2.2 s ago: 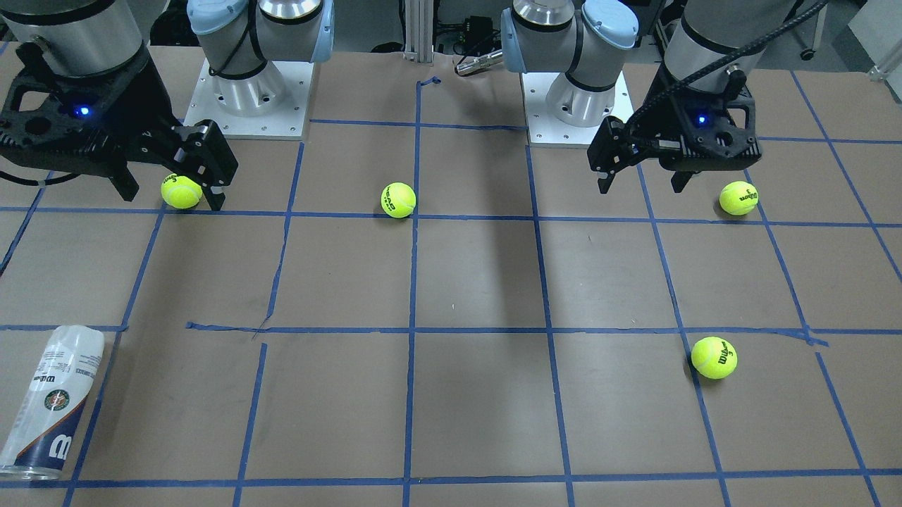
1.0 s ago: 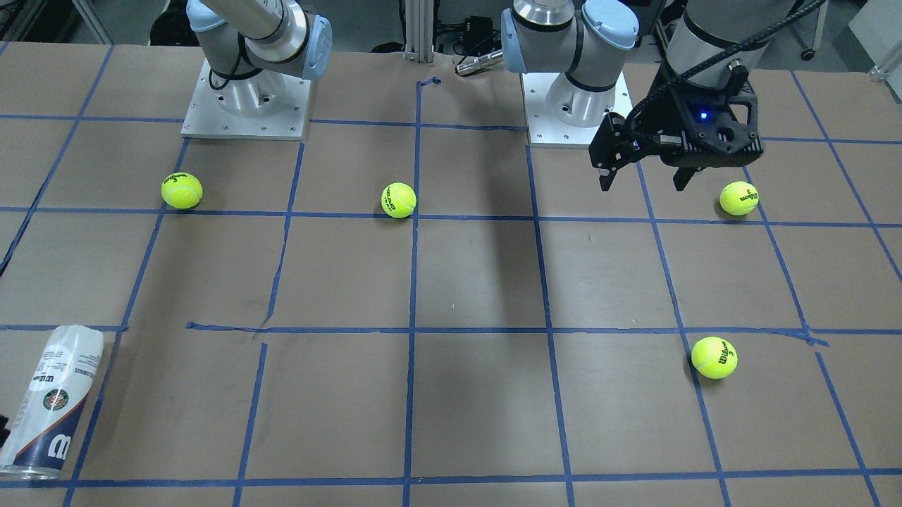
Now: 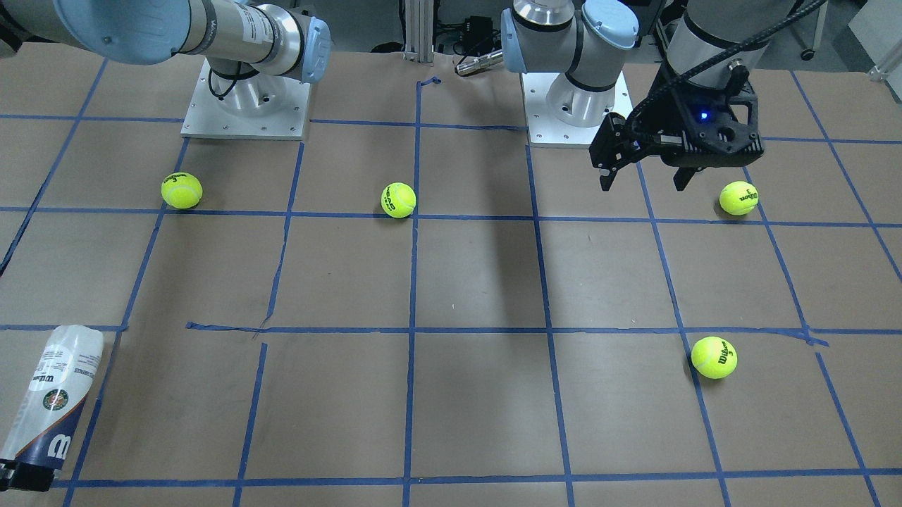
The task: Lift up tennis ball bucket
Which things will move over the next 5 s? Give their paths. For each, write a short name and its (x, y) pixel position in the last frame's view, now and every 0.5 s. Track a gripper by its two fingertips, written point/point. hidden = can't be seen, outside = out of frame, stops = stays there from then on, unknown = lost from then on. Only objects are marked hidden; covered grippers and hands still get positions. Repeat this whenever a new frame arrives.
clear Wilson tennis ball can: (54, 401) (51, 400) (48, 399) (105, 391) (221, 377) (336, 363) (398, 356) (441, 352) (451, 351) stops
robot's left gripper: (674, 186)/(606, 187) (674, 186)/(607, 187) (674, 186)/(607, 187) (676, 186)/(609, 187) (682, 187)/(614, 189) (711, 184)/(642, 189) (725, 181)/(658, 187) (721, 181)/(655, 187) (722, 179)/(655, 185) (726, 183)/(660, 190) (676, 253)/(619, 256)
robot's right gripper: (44, 487)/outside (59, 473)/outside (62, 474)/(7, 471) (57, 460)/outside (231, 413)/(174, 449) (419, 362)/(400, 410) (493, 322)/(495, 363) (508, 325)/(512, 365) (501, 324)/(498, 374) (372, 314)/(336, 374) (255, 256)/(182, 308)

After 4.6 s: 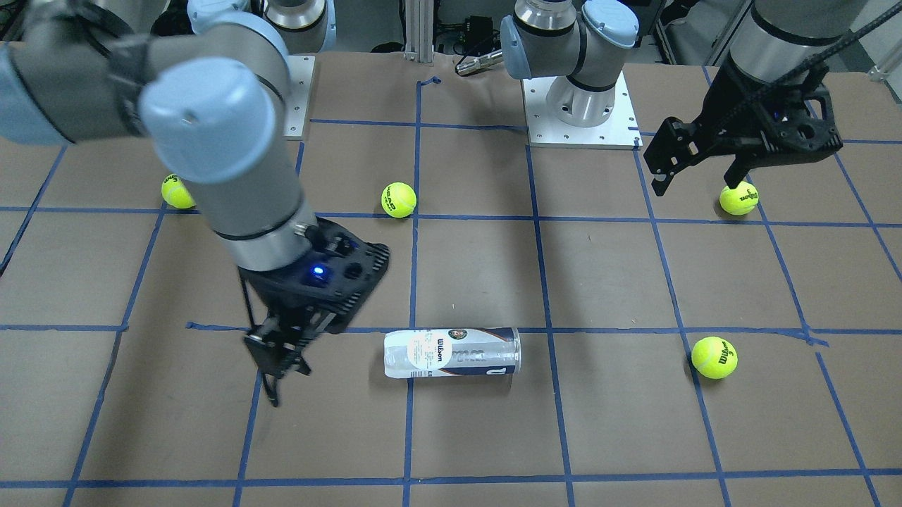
clear Wilson tennis ball can: (452, 352) (452, 352) (452, 352) (452, 352) (452, 352) (456, 356) (470, 369) (485, 380) (501, 391) (517, 401) (512, 401)
robot's left gripper: (724, 187)/(658, 194) (664, 265)/(608, 267) (596, 331)/(551, 326) (549, 356)/(512, 351) (514, 355)/(478, 349) (496, 354)/(461, 349) (495, 375)/(483, 376) (543, 398)/(540, 399) (568, 409)/(564, 410) (515, 403)/(511, 402) (498, 389)/(489, 388)
robot's right gripper: (349, 307)/(307, 368) (249, 248)/(173, 298) (230, 227)/(140, 253) (242, 203)/(159, 211) (239, 190)/(159, 191) stops

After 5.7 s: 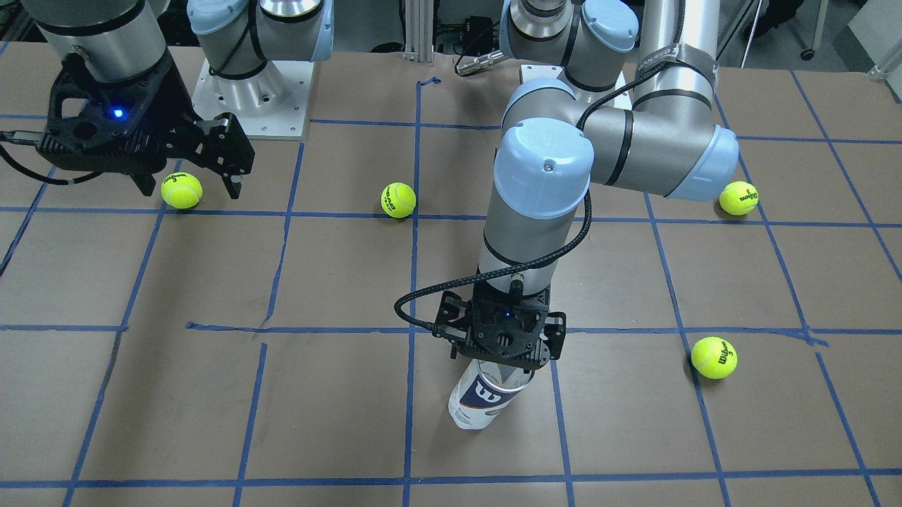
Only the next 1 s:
robot's left gripper: (523, 367)/(458, 355) (554, 326)/(479, 314) (643, 262)/(563, 257)

